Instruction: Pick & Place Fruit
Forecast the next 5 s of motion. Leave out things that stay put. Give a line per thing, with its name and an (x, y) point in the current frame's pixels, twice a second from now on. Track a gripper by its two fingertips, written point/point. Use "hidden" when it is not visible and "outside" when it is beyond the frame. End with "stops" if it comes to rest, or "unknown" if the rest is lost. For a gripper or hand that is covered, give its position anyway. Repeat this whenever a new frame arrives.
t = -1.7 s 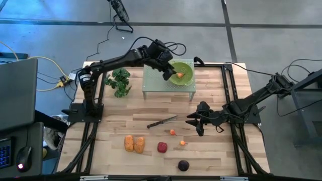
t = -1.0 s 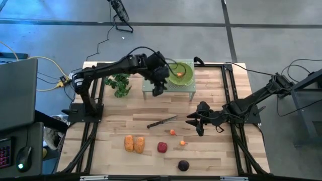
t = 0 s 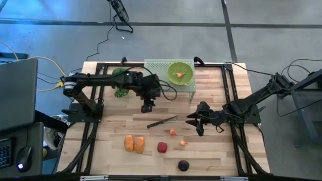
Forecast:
robot's left gripper: (155, 100)/(155, 105) (149, 101)/(149, 107) (146, 109)/(145, 115) (144, 116)/(144, 122) (143, 119)/(144, 125) (146, 122)/(145, 128) stops
robot's right gripper: (186, 121)/(187, 117) (185, 121)/(186, 117) (185, 121)/(186, 117) (182, 126)/(183, 122) (177, 133)/(177, 128) (174, 134)/(175, 127) (172, 136)/(172, 130) (172, 135)/(172, 129) (172, 135)/(173, 129) stops

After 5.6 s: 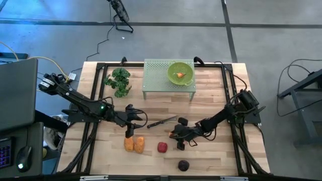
red-orange cherry: (171, 134) (168, 129) (168, 121) (173, 105) (180, 83) (184, 76) (187, 74) (187, 76) (186, 76) (185, 75) (183, 77)
robot's right gripper: (170, 137)/(170, 134) (167, 131)/(167, 128) (167, 122)/(167, 119) (171, 108)/(171, 105) (177, 84)/(179, 81) (182, 73)/(184, 71) (185, 76)/(187, 75) (186, 76)/(188, 75) (185, 77)/(187, 76) (184, 76)/(186, 75) (182, 77)/(186, 74)

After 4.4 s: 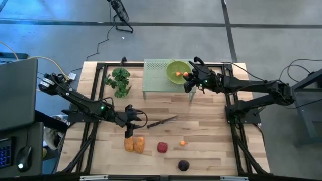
robot's left gripper: (142, 121)/(142, 127) (142, 121)/(142, 127) (142, 121)/(142, 127) (140, 124)/(140, 130) (139, 125)/(138, 131) (141, 128)/(138, 137) (148, 126)/(145, 138) (156, 129)/(152, 142) (158, 134)/(155, 147) (162, 137)/(159, 151) (163, 141)/(159, 154)
robot's right gripper: (184, 76)/(186, 75) (182, 76)/(186, 74) (184, 78)/(187, 74) (186, 97)/(188, 92) (186, 106)/(188, 100) stops

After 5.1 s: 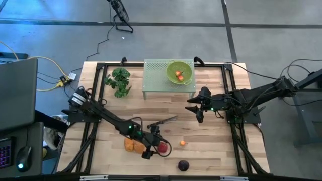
red apple: (162, 147) (162, 147) (162, 147) (162, 147) (163, 147) (163, 143) (164, 130) (166, 113) (169, 99) (171, 87) (171, 75)
robot's left gripper: (164, 141)/(160, 154) (165, 142)/(161, 154) (166, 142)/(162, 154) (166, 142)/(163, 154) (165, 144)/(163, 152) (166, 141)/(163, 150) (168, 125)/(167, 134) (169, 109)/(169, 118) (172, 95)/(172, 104) (173, 82)/(175, 92) (173, 68)/(175, 77)
robot's right gripper: (185, 107)/(187, 101) (185, 107)/(187, 101) (186, 107)/(187, 102) (186, 107)/(187, 102) (186, 108)/(187, 102) (187, 111)/(188, 106) (189, 118)/(190, 112) stops

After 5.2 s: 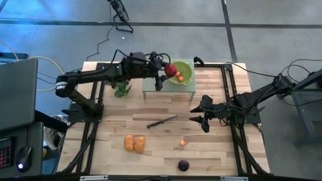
red apple: (170, 70) (172, 72) (173, 73) (174, 72) (175, 75) (176, 77) stops
robot's left gripper: (172, 65)/(174, 74) (172, 66)/(174, 75) (175, 71)/(177, 79) (174, 67)/(176, 75) (175, 68)/(177, 77) (174, 67)/(177, 76) (163, 70)/(165, 80) (158, 92)/(158, 102) (154, 110)/(153, 121) (147, 125)/(147, 136) (143, 130)/(144, 140)
robot's right gripper: (189, 118)/(190, 112) (188, 119)/(189, 113) (187, 120)/(188, 114) (187, 120)/(188, 114) (187, 120)/(188, 114) (187, 120)/(188, 114) (188, 123)/(188, 117) (186, 133)/(186, 126) (184, 139)/(184, 133) (186, 143)/(186, 136) (185, 148)/(185, 141)

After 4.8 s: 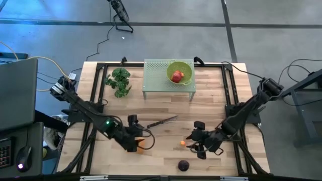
yellow-orange cherry: (183, 143) (183, 143) (183, 143) (183, 143) (182, 142) (178, 133) (175, 114) (177, 95) (181, 80) (183, 72) (183, 74)
robot's left gripper: (144, 128)/(144, 139) (143, 129)/(143, 140) (143, 129)/(143, 140) (143, 129)/(143, 140) (141, 127)/(141, 138) (136, 120)/(137, 130) (136, 111)/(137, 121) (136, 106)/(139, 116) (136, 106)/(139, 116) (137, 108)/(139, 118) (138, 110)/(140, 120)
robot's right gripper: (187, 146)/(187, 139) (183, 148)/(183, 141) (181, 146)/(181, 139) (182, 145)/(182, 139) (182, 143)/(182, 141) (177, 135)/(177, 132) (173, 116)/(174, 114) (176, 93)/(177, 91) (180, 74)/(182, 72) stops

